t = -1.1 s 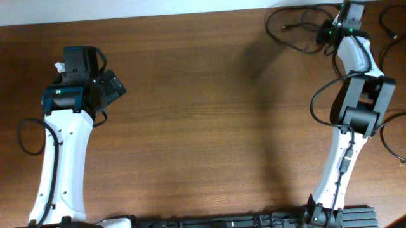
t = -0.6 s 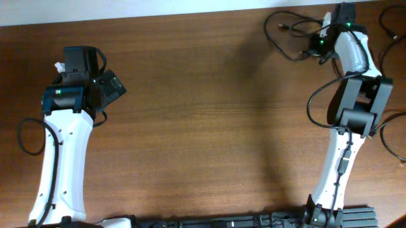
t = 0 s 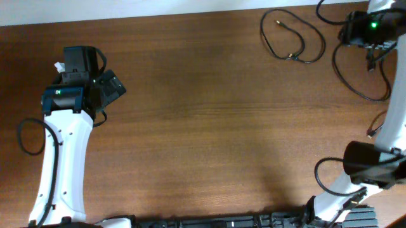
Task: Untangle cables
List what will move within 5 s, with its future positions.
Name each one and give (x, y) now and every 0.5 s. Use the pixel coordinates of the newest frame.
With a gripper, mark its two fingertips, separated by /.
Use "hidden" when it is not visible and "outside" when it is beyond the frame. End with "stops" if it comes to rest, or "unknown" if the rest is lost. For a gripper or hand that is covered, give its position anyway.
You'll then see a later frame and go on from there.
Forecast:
robot's left gripper: (84, 107)/(113, 87) (84, 107)/(113, 87) (84, 107)/(113, 86) (84, 107)/(113, 86) (84, 107)/(113, 86) (84, 107)/(113, 86) (104, 125)/(132, 108) (107, 140)/(137, 132) (107, 136)/(140, 133) stops
robot's right gripper: (339, 36)/(361, 39) (303, 108)/(337, 110) (292, 113)/(326, 111) (293, 124)/(327, 122) stops

